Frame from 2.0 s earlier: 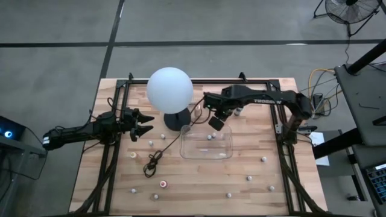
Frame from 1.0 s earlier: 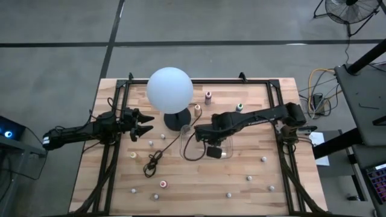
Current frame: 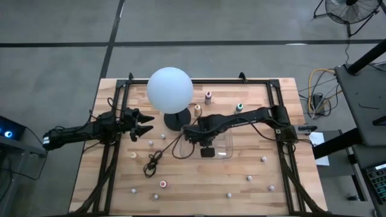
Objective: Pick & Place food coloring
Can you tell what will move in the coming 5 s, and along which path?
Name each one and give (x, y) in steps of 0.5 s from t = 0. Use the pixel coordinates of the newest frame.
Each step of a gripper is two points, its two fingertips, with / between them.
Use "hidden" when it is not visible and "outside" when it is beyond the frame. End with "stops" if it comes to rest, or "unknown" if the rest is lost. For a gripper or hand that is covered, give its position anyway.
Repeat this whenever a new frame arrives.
robot's right gripper: (203, 141)/(203, 139) (203, 140)/(203, 138) (204, 139)/(204, 138) (204, 140)/(204, 135) (205, 137)/(205, 130) (208, 135)/(209, 125) (216, 136)/(218, 125) (234, 150)/(236, 136) (254, 155)/(262, 143) (257, 158)/(268, 150) (258, 161)/(268, 154)

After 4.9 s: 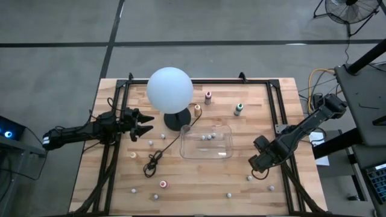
robot's right gripper: (257, 161)/(269, 154) (259, 163)/(269, 156) (259, 163)/(267, 158) (261, 162)/(265, 159) (262, 161)/(264, 160) (259, 158)/(260, 156) (245, 151)/(246, 149) (231, 142)/(232, 140) (223, 139)/(224, 137) (218, 140)/(217, 137) (218, 138)/(218, 136)

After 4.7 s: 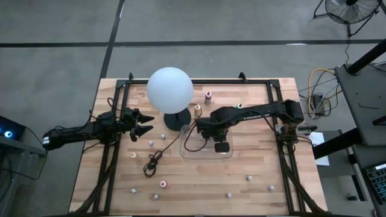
robot's right gripper: (217, 138)/(217, 136) (219, 139)/(218, 137) (218, 138)/(218, 136) (218, 139)/(218, 136) (218, 140)/(217, 135) (219, 139)/(219, 133) (220, 145)/(220, 134) (228, 154)/(230, 140) (241, 157)/(246, 143) (248, 167)/(254, 153) (248, 178)/(256, 166)

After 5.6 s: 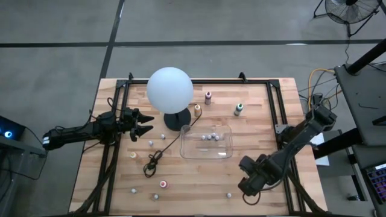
robot's right gripper: (244, 182)/(252, 172) (245, 185)/(253, 175) (245, 184)/(252, 174) (246, 182)/(250, 176) (247, 181)/(249, 179) (248, 180)/(249, 178) (239, 172)/(240, 169) (228, 160)/(229, 157) (217, 141)/(218, 139) (205, 130)/(206, 128) (204, 137)/(205, 135)

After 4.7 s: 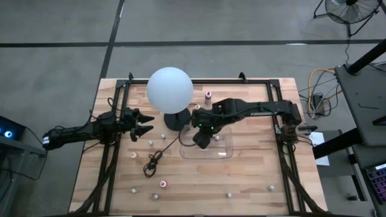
robot's right gripper: (204, 133)/(205, 131) (206, 138)/(207, 135) (207, 141)/(207, 139) (211, 143)/(211, 140) (212, 143)/(211, 141) (213, 143)/(212, 140) (213, 144)/(212, 139) (213, 143)/(212, 137) (217, 141)/(218, 133) (225, 146)/(226, 136) (246, 165)/(247, 150)

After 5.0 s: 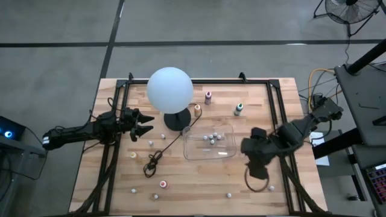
robot's right gripper: (246, 165)/(247, 150) (260, 175)/(265, 163) (270, 189)/(273, 177) (277, 196)/(278, 184) (275, 195)/(276, 183) (273, 196)/(273, 185) (272, 195)/(272, 185) (271, 192)/(271, 186) (271, 190)/(271, 188) (272, 190)/(272, 187) (270, 186)/(270, 184)

